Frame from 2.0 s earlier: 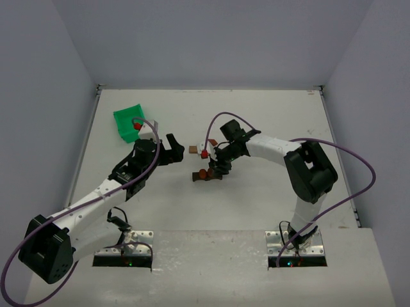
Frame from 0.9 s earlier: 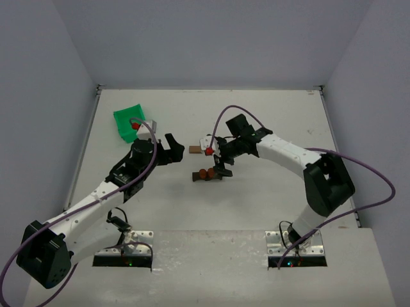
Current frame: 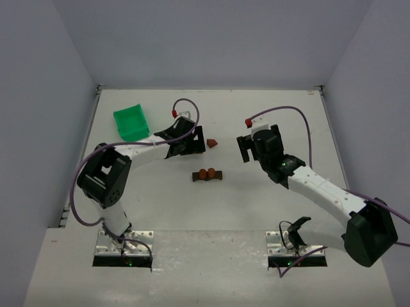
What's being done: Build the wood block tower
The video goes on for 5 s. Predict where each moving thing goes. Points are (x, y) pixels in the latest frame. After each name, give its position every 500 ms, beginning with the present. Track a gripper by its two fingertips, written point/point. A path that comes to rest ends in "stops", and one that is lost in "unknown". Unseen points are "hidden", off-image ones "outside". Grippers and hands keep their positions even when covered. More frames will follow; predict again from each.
robot's left gripper: (182, 150)/(203, 149) (186, 149)/(206, 150) (190, 149)/(204, 150) (192, 150)/(203, 151) (197, 144)/(210, 143) (201, 167)/(214, 167) (200, 170)/(213, 170) (202, 168)/(214, 169) (202, 167)/(215, 167) (202, 169)/(214, 169) (201, 170)/(213, 170)
robot's right gripper: (246, 147)/(268, 141) (250, 151)/(273, 146) stops

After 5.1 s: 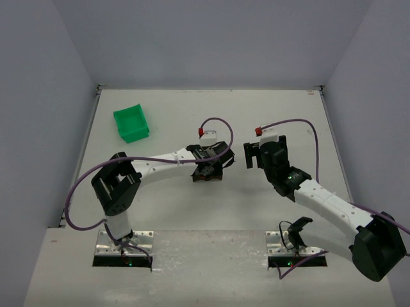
reddish triangular block: hidden hidden hidden hidden hidden hidden (212, 143) (212, 143) (212, 143) hidden (215, 135)
robot's left gripper: (201, 170)/(213, 170) (201, 170)/(213, 170) (200, 170)/(213, 170) (198, 170)/(215, 170) (197, 165)/(220, 167) (162, 143)/(185, 136) (144, 145)/(164, 136) (144, 147)/(164, 139) (143, 147)/(163, 139) (152, 147)/(173, 143) (200, 147)/(215, 164)
robot's right gripper: (250, 153)/(273, 149) (251, 153)/(274, 150) (251, 153)/(274, 150) (251, 153)/(274, 150) (251, 153)/(273, 150) (238, 160)/(258, 150) (215, 149)/(231, 138) (206, 139)/(210, 136) (211, 141)/(212, 139) (211, 135)/(211, 135) (220, 131)/(220, 131)

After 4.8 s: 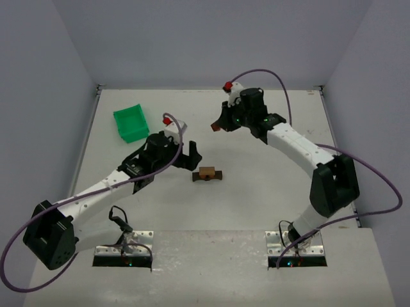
reddish triangular block: (216, 127) (215, 146) (214, 145) (214, 146) (219, 150) (233, 144) (218, 156) (211, 163) hidden hidden (207, 167)
robot's left gripper: (182, 148)/(201, 157) (205, 138)/(219, 157) (211, 141)/(219, 153) (212, 143)/(217, 150) (214, 145)/(217, 150) (232, 137)/(232, 143) (217, 152)/(217, 158) (209, 161)/(209, 166) (208, 166)/(208, 171) stops
robot's right gripper: (218, 123)/(218, 123) (216, 142)/(216, 142) (214, 142)/(214, 142) (215, 142)/(215, 142) (215, 142)/(216, 143) (247, 113)/(267, 112) (275, 133)/(299, 139) (274, 138)/(298, 144) (278, 142)/(301, 149) (280, 142)/(304, 149) (280, 144)/(304, 151)

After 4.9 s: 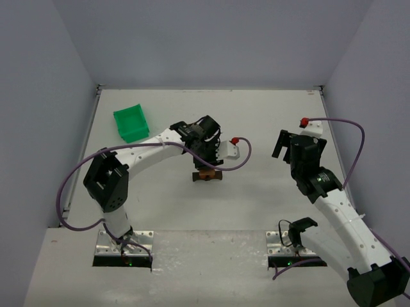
robot's left gripper: (209, 163)/(209, 168) (210, 164)/(209, 169) (210, 166)/(210, 171) (210, 166)/(210, 171) (210, 166)/(210, 171) (210, 167)/(210, 172) (211, 166)/(210, 171) (210, 166)/(210, 172) (211, 166)/(210, 171) (211, 163)/(210, 175) (212, 155)/(211, 177)

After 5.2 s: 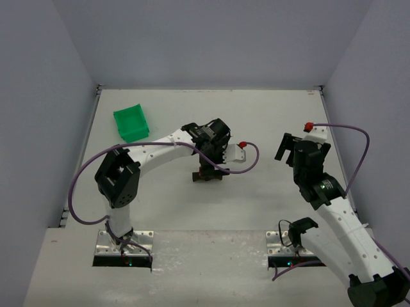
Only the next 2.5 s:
robot's left gripper: (213, 154)/(212, 176) (213, 153)/(213, 174) (214, 152)/(214, 173) (220, 150)/(219, 172) (220, 80)/(241, 100) (142, 138)/(165, 133)
robot's right gripper: (284, 145)/(307, 153) (284, 145)/(308, 153) (284, 145)/(308, 153) (283, 146)/(306, 153) (274, 159)/(297, 165) (276, 164)/(297, 172)

